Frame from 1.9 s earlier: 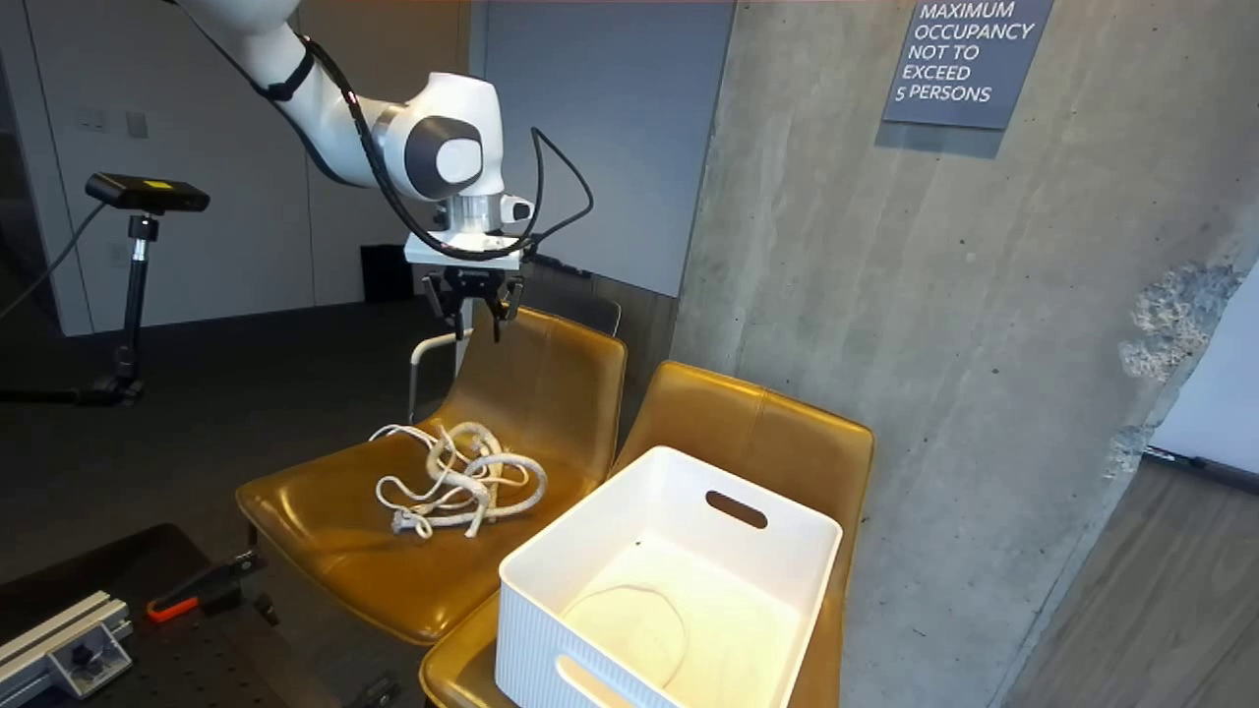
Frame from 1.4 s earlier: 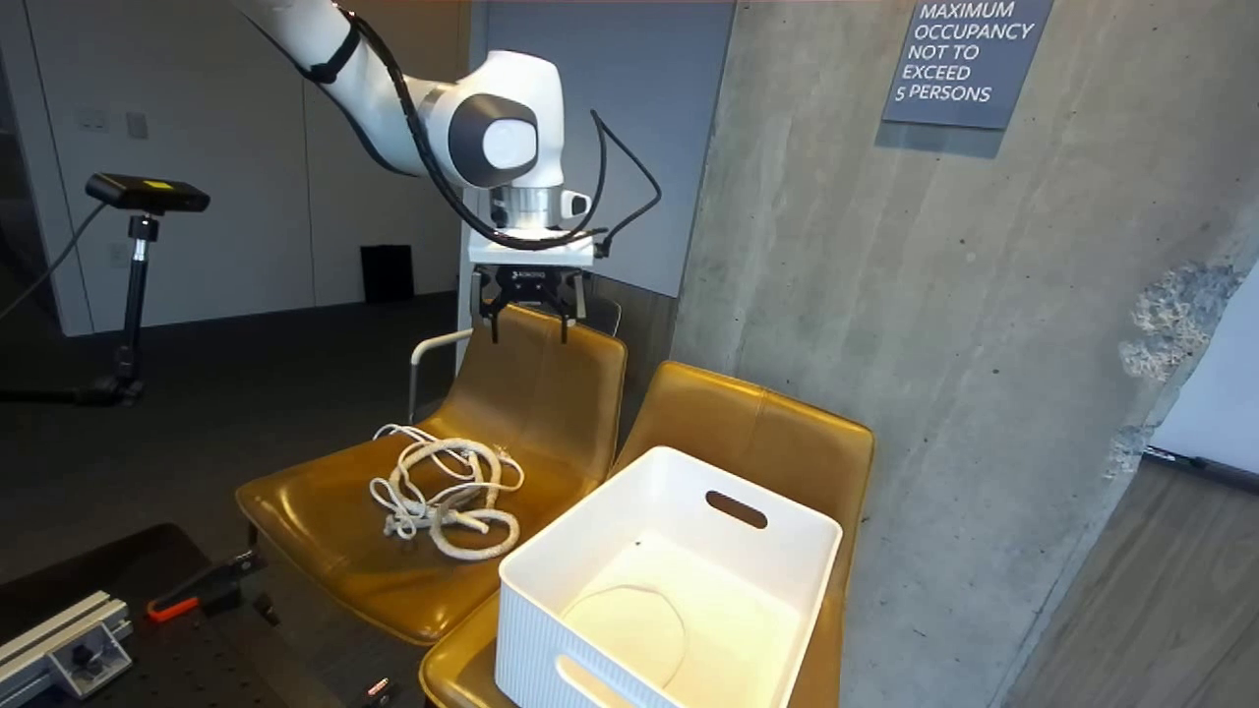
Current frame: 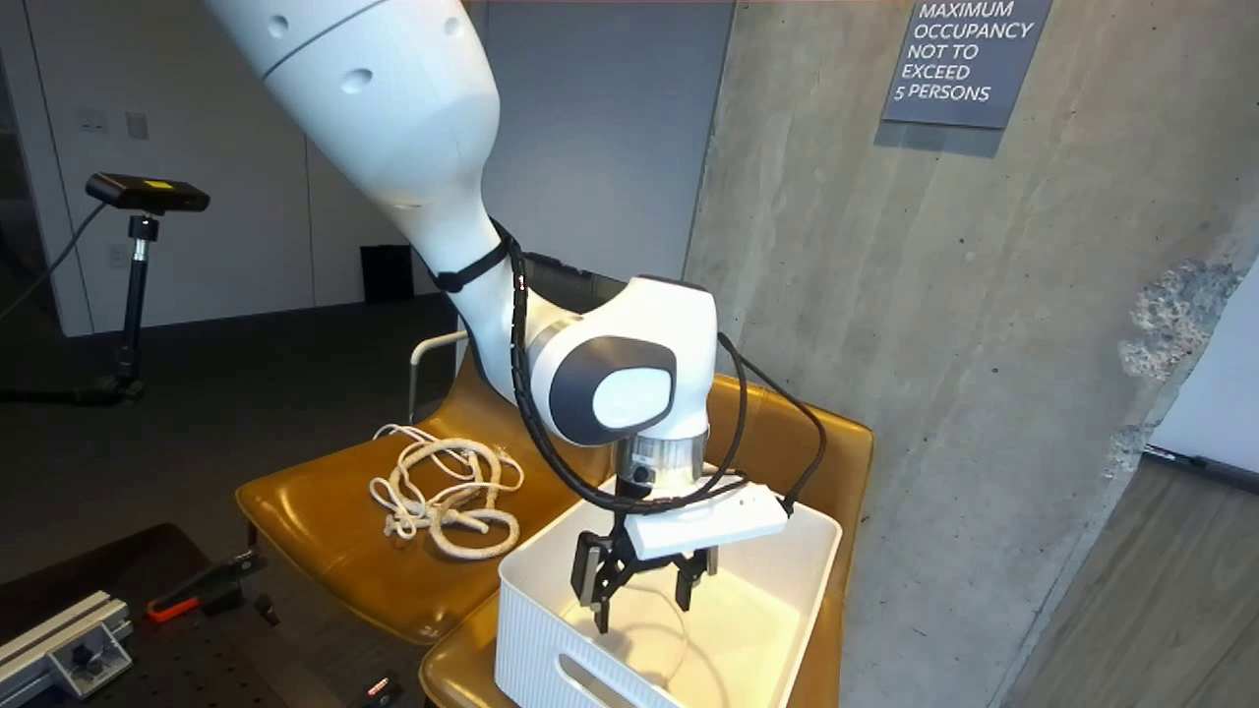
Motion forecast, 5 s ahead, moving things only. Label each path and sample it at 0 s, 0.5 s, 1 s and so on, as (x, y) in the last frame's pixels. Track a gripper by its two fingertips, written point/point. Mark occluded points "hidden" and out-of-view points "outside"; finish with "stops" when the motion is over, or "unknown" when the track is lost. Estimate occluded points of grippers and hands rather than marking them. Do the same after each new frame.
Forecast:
thin white rope with frayed ends: (629, 625) (629, 626) (629, 631) (627, 641) (634, 648) (637, 642) (640, 613) (641, 510) (624, 382) (564, 312) (474, 335)
gripper: (680, 604)/(605, 624) (690, 658)/(620, 685) (680, 691)/outside outside outside outside (646, 594)/(646, 594) (662, 441)/(662, 441) (638, 254)/(638, 254) (546, 171)/(546, 171) (479, 220)/(479, 220)

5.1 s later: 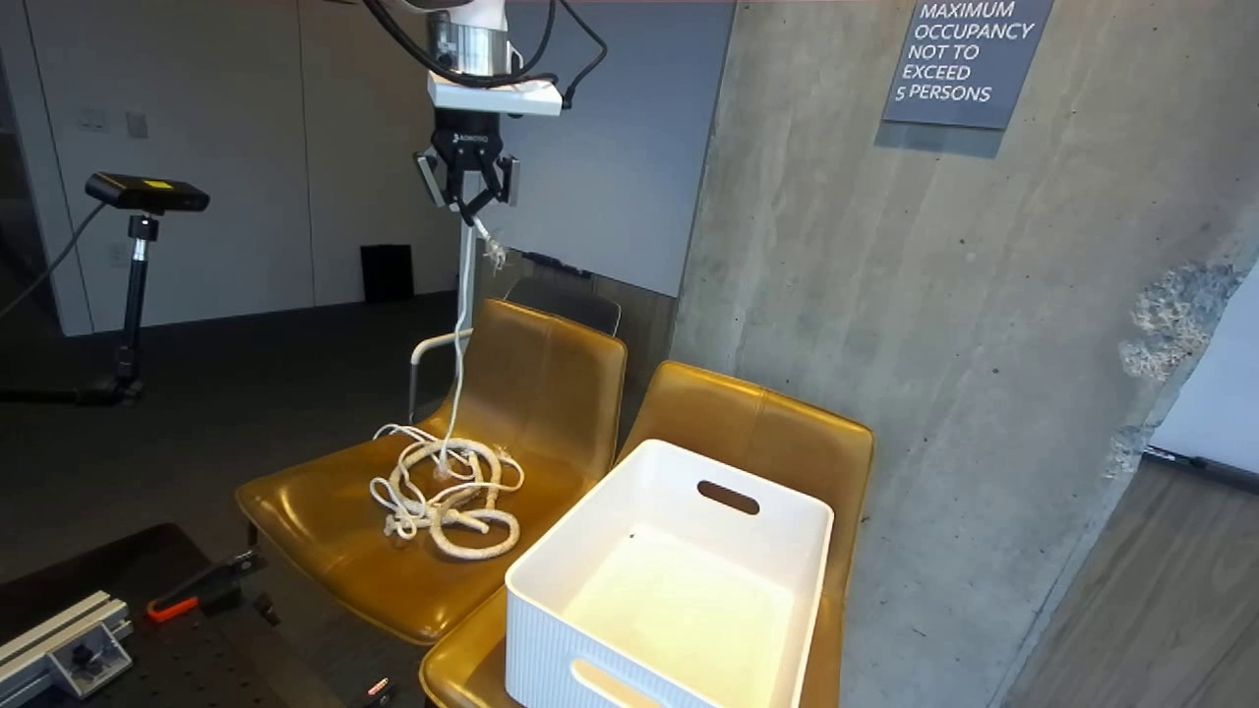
thin white rope with frayed ends: (462, 338) (488, 386) (511, 433) (503, 453) (495, 473) stops
gripper: (472, 228)/(472, 228) (469, 292)/(469, 292) (488, 357)/(488, 357) (484, 381)/(473, 382) (518, 370)/(475, 373) (526, 369)/(474, 372) (526, 369)/(474, 372) (526, 369)/(474, 372) (511, 381)/(454, 388) (450, 418)/(394, 436) (431, 429)/(377, 451)

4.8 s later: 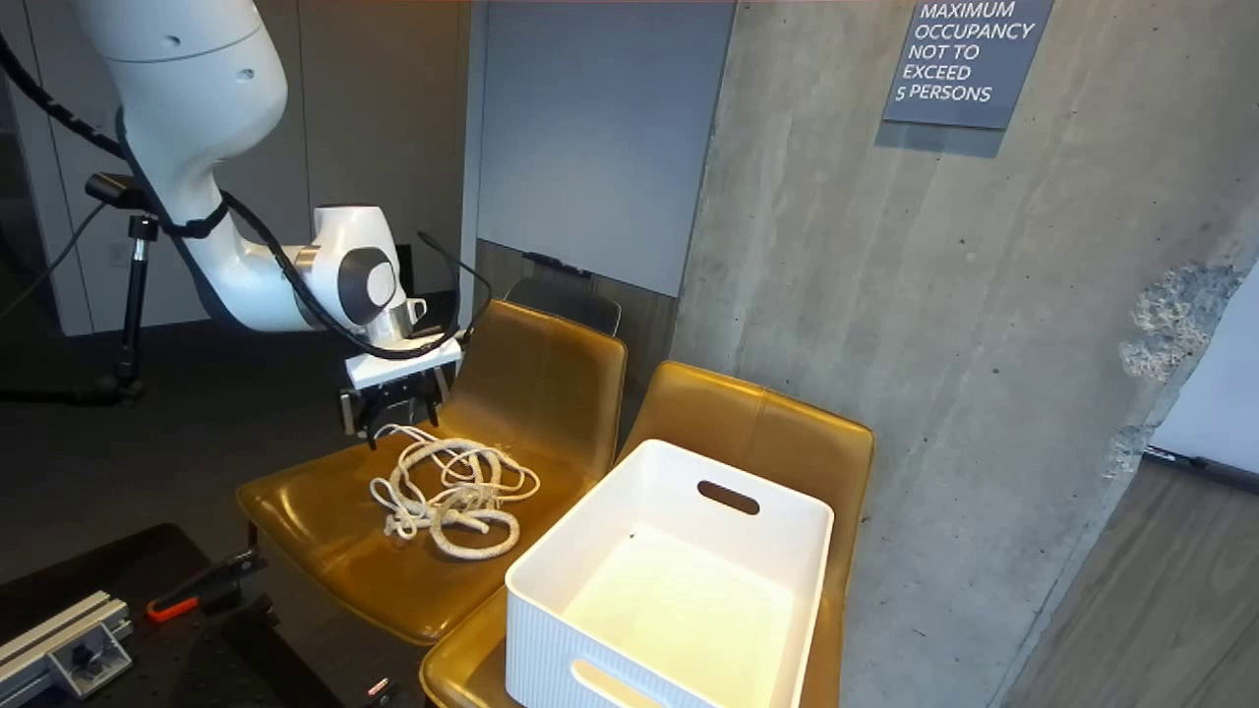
thin white rope with frayed ends: (494, 476) (494, 476) (494, 476) (494, 476) (494, 476) (493, 476) (491, 478) (491, 479) (500, 483) (543, 517) (543, 517)
thick white rope: (437, 472) (437, 472) (438, 474) (441, 478) (440, 478) (437, 478) (442, 472) (460, 438) (497, 375) (602, 295) (642, 239)
long thin white rope: (437, 482) (437, 482) (432, 484) (421, 490) (420, 490) (414, 493) (414, 487) (434, 455) (478, 403) (565, 355) (610, 319)
gripper: (434, 422)/(379, 443) (442, 452)/(391, 472) (458, 486)/(407, 503) (439, 499)/(387, 512) (423, 505)/(391, 512) (390, 520)/(388, 520) (395, 493)/(394, 493) (440, 394)/(440, 394) (528, 288)/(528, 288) (637, 182)/(636, 182) (705, 84)/(705, 85)

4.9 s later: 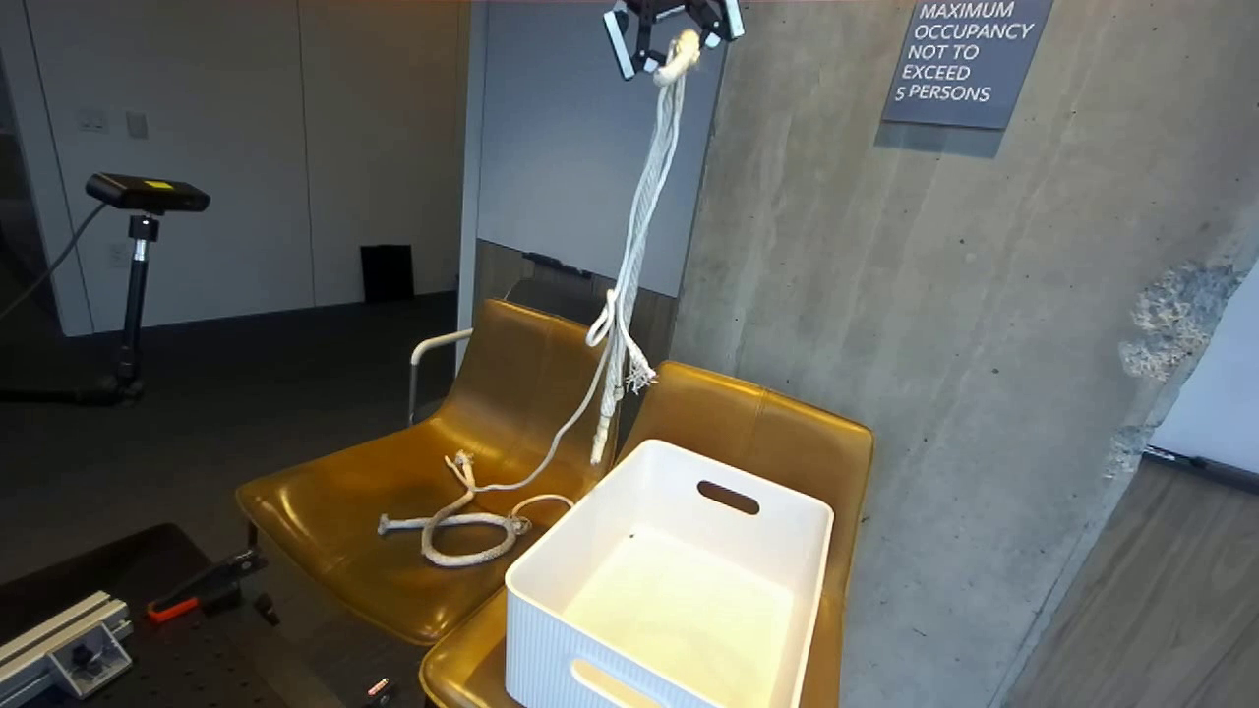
thick white rope: (633, 240) (702, 233) (692, 306) (678, 384) (649, 406) (582, 516) (582, 557) (608, 595) (637, 614) (665, 629) (665, 629)
long thin white rope: (602, 321) (661, 308) (647, 367) (627, 432) (612, 471) (576, 516) (574, 533) (593, 548) (606, 556) (618, 562) (618, 562)
gripper: (697, 92)/(697, 92) (753, 67)/(752, 67) (692, 159)/(691, 159) (702, 275)/(702, 275) (732, 242)/(732, 242) (611, 412)/(610, 412) (595, 480)/(595, 481) (641, 531)/(641, 531) (707, 549)/(707, 549) (717, 545)/(684, 553) (682, 425)/(626, 443)

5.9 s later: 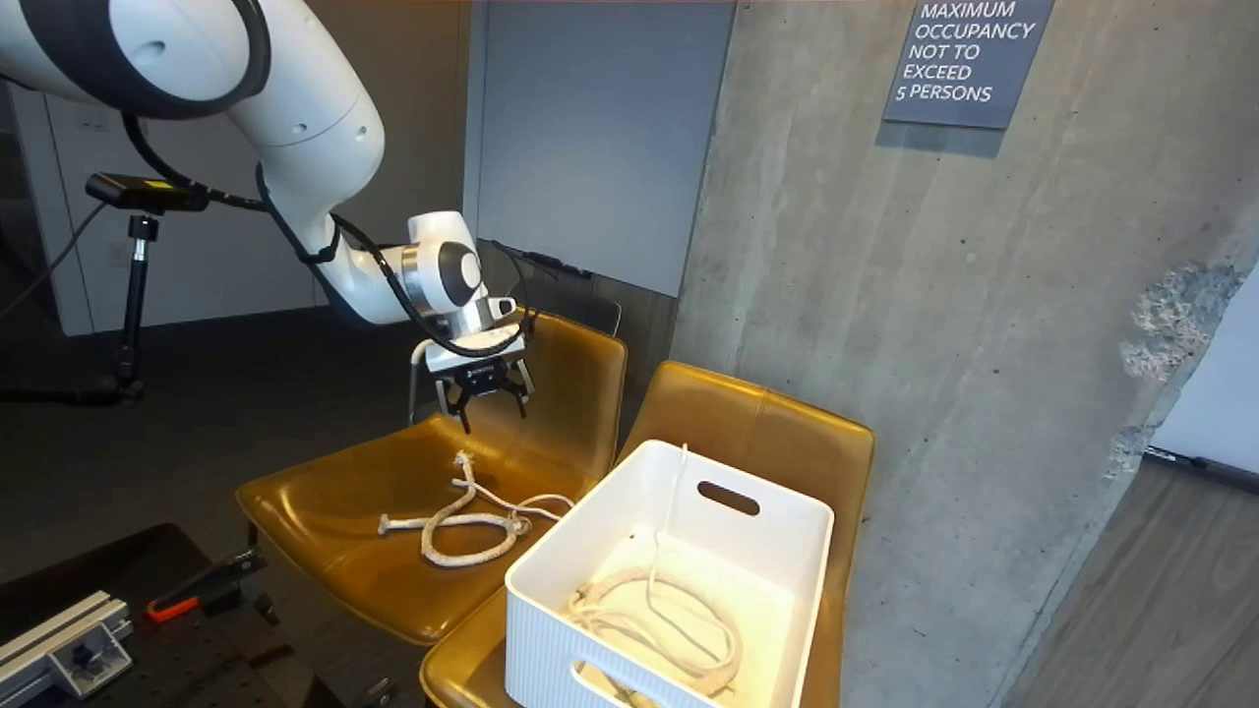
thin white rope with frayed ends: (543, 517) (543, 517) (543, 517) (543, 517) (539, 517) (526, 501) (539, 480) (586, 434) (657, 367) (706, 330) (733, 328)
thick white rope: (458, 535) (458, 535) (458, 535) (460, 532) (449, 523) (426, 508) (478, 464) (562, 411) (648, 364) (701, 339) (727, 331)
long thin white rope: (618, 562) (618, 562) (618, 562) (618, 562) (618, 562) (608, 556) (613, 543) (623, 523) (641, 499) (667, 483) (684, 479)
gripper: (524, 412)/(474, 427) (530, 478)/(480, 493) (533, 506)/(488, 523) (530, 513)/(497, 527) (497, 517)/(489, 520) (470, 501)/(466, 502) (495, 428)/(490, 430) (578, 343)/(572, 346) (716, 242)/(709, 245) (786, 171)/(778, 175) (841, 103)/(833, 108)

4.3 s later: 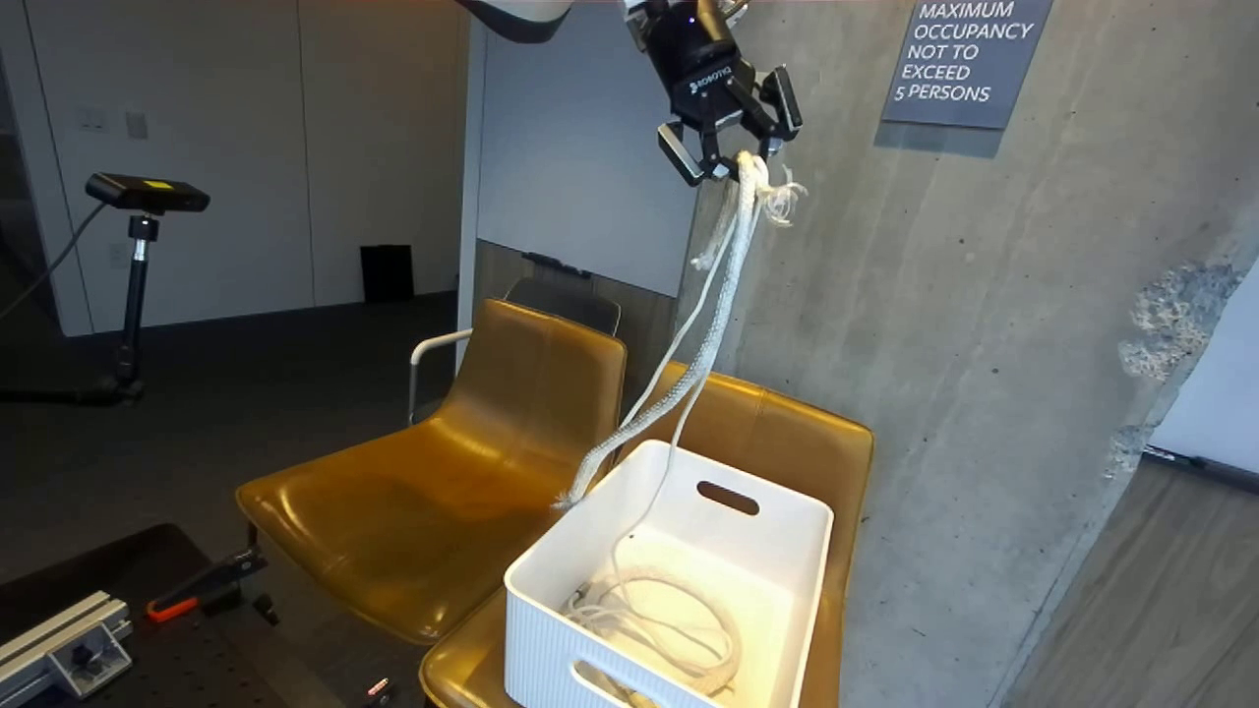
thin white rope with frayed ends: (696, 330) (724, 329) (752, 327) (711, 421) (678, 512) (664, 561) (653, 598) stops
thick white rope: (692, 342) (718, 334) (744, 326) (676, 406) (644, 496) (637, 552) (633, 596) stops
long thin white rope: (661, 484) (679, 480) (696, 476) (670, 524) (656, 569) (652, 596) (649, 618) stops
gripper: (770, 190)/(762, 193) (824, 126)/(816, 131) (805, 141)/(798, 145) (703, 292)/(697, 294) (683, 397)/(677, 400) (678, 457)/(662, 462) (663, 447)/(612, 461) (645, 451)/(583, 463) (647, 447)/(586, 459) (673, 463)/(609, 470) (729, 521)/(659, 512)

